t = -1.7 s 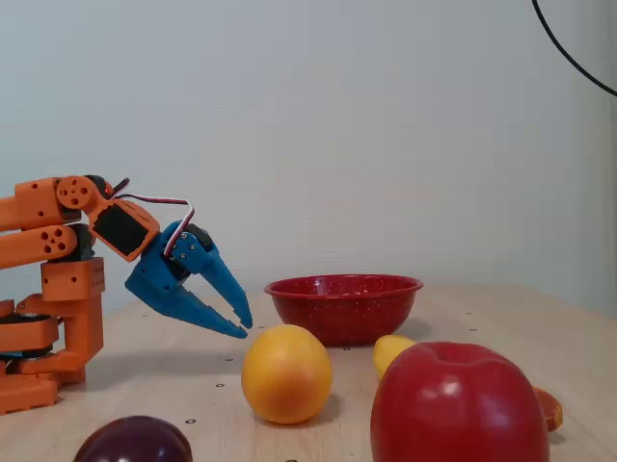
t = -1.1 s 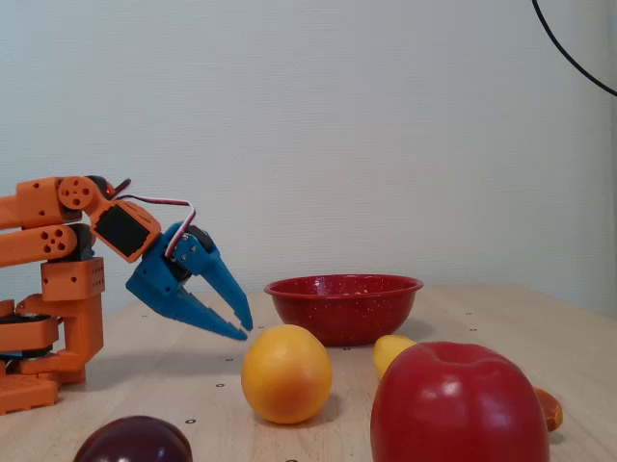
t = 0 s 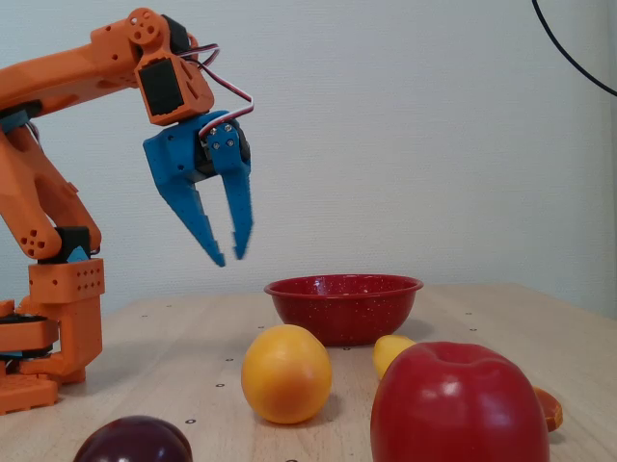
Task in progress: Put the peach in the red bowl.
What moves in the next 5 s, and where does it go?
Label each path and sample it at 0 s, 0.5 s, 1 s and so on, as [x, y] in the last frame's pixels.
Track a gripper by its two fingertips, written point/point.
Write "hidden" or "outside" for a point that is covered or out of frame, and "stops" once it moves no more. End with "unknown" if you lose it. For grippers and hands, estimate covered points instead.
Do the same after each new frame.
blue robot gripper: [222, 265]/[239, 258] [207, 293]/[311, 248] [203, 332]/[348, 261] [211, 371]/[359, 289] [220, 401]/[368, 320] [234, 414]/[380, 331] [246, 416]/[390, 329] [246, 416]/[391, 330] [246, 416]/[389, 335] [248, 414]/[375, 354] [250, 413]/[360, 373]

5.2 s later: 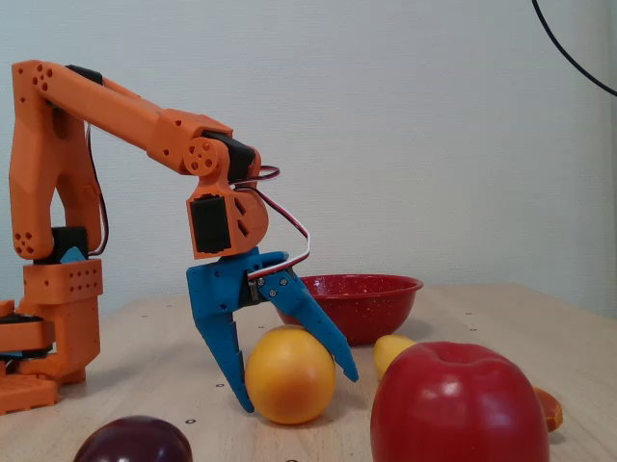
yellow-orange peach: [290, 374] [265, 375] [280, 300] [295, 225] [311, 185] [333, 272] [364, 298] [367, 301] [354, 302] [357, 302] [360, 302]
blue robot gripper: [251, 412]/[355, 380] [220, 404]/[328, 387] [247, 332]/[332, 302] [274, 259]/[337, 216] [298, 220]/[344, 170] [311, 296]/[357, 254] [316, 280]/[357, 241] [321, 218]/[333, 205] [281, 241]/[288, 231] [268, 274]/[274, 265] [256, 308]/[261, 298]

